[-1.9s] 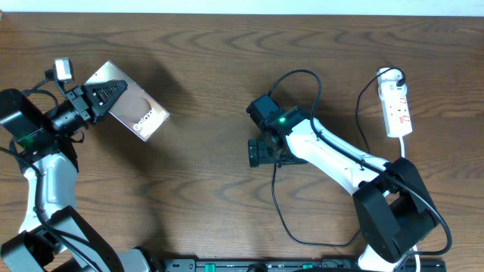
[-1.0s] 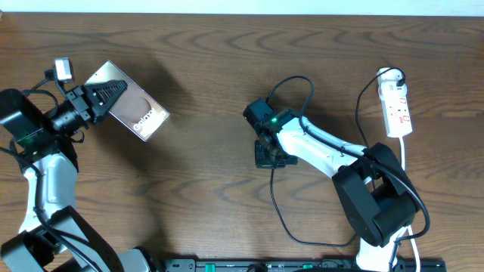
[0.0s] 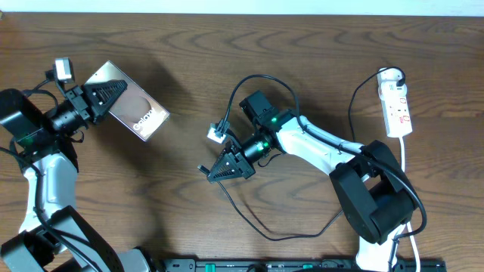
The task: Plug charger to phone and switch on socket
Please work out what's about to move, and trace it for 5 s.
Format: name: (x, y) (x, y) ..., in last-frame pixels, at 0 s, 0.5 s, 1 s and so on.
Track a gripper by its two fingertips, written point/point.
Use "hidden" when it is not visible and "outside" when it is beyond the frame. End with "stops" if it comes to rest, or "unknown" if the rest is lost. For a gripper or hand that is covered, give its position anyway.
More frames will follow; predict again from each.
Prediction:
silver Galaxy phone: (128, 100) (128, 100) (128, 100) (128, 100) (128, 100) (130, 100) (135, 100) (140, 100) (142, 100) (143, 100) (146, 100)
black charger cable: (328, 224) (330, 227) (351, 231) (351, 231) (351, 231) (346, 227) (333, 217) (320, 207) (316, 201) (313, 202) (312, 203)
robot's left gripper: (125, 84)/(125, 84) (125, 84)/(125, 84) (125, 84)/(125, 84) (125, 84)/(125, 84) (125, 84)/(125, 84) (125, 84)/(125, 84) (125, 84)/(125, 84) (128, 84)/(128, 84) (142, 84)/(142, 84) (142, 84)/(142, 84) (150, 84)/(150, 84)
robot's right gripper: (210, 179)/(210, 179) (220, 173)/(220, 173) (272, 162)/(272, 162) (268, 155)/(279, 155) (269, 158)/(272, 158) (267, 161)/(267, 161) (207, 160)/(207, 160) (193, 157)/(193, 157) (195, 137)/(195, 137) (187, 147)/(187, 147) (187, 150)/(187, 150)

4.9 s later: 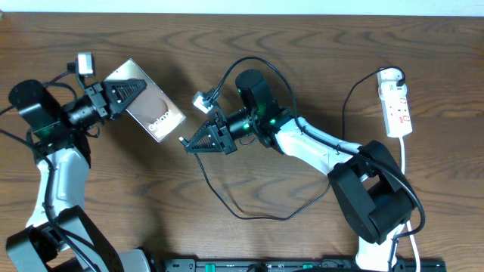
silver Galaxy phone: (145, 100) (151, 100) (154, 100) (154, 100) (154, 100) (155, 100) (155, 100) (154, 99) (154, 99) (155, 100) (161, 101)
robot's left gripper: (145, 84)/(145, 84) (154, 84)/(154, 84) (154, 84)/(154, 84) (154, 84)/(154, 84) (154, 84)/(154, 84) (156, 84)/(156, 84) (156, 84)/(156, 84) (155, 83)/(155, 83) (155, 82)/(155, 82) (156, 84)/(156, 84) (163, 85)/(163, 85)

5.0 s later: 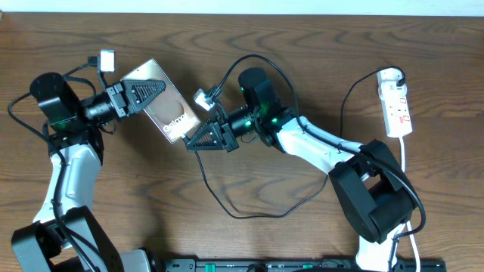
silver Galaxy phone: (161, 101) (148, 100) (152, 100) (154, 100) (157, 101) stops
robot's left gripper: (163, 85)/(163, 85) (149, 84)/(149, 84) (154, 84)/(154, 84) (154, 84)/(154, 84) (160, 85)/(160, 85) stops

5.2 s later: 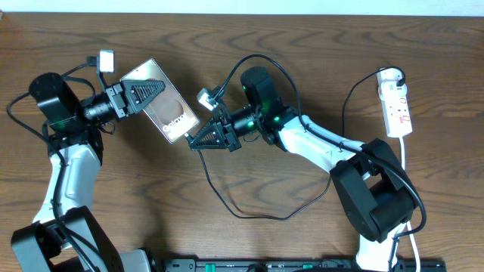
robot's right gripper: (191, 145)/(191, 145) (191, 144)/(191, 144) (191, 144)/(191, 144) (192, 143)/(192, 143) (191, 142)/(191, 142) (191, 141)/(191, 141) (191, 141)/(191, 141) (190, 141)/(190, 141) (190, 140)/(190, 140) (190, 138)/(190, 138) (189, 135)/(189, 135)

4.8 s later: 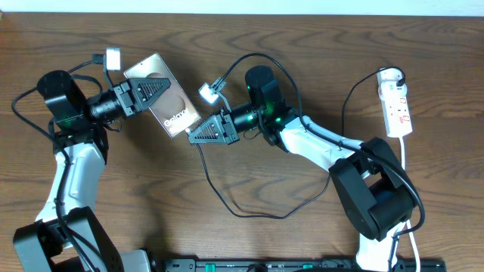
silver Galaxy phone: (163, 95) (166, 98) (159, 98) (150, 98) stops
black charger cable: (313, 199) (312, 196) (316, 200) (320, 205) (331, 213) (347, 222) (351, 224) (350, 225) (349, 226) (338, 223) (320, 217)
robot's left gripper: (169, 83)/(169, 83) (173, 86)/(174, 86) (169, 85)/(169, 85) (151, 84)/(151, 84) stops
robot's right gripper: (190, 137)/(190, 137) (190, 132)/(190, 132) (191, 135)/(191, 135) (195, 147)/(195, 147) (234, 149)/(234, 149) (270, 142)/(270, 142) (256, 148)/(291, 150) (255, 154)/(282, 156) (262, 153)/(271, 153) (239, 153)/(239, 153) (197, 171)/(197, 171)

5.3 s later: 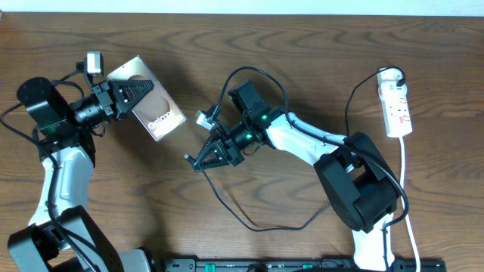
black charger cable: (318, 214) (312, 206) (309, 199) (309, 198) (307, 195) (307, 195) (306, 194) (305, 193) (304, 193) (304, 191) (303, 189)
robot's right gripper: (195, 167)/(195, 167) (186, 150)/(186, 150) (181, 144)/(181, 144) (181, 143)/(181, 143) stops

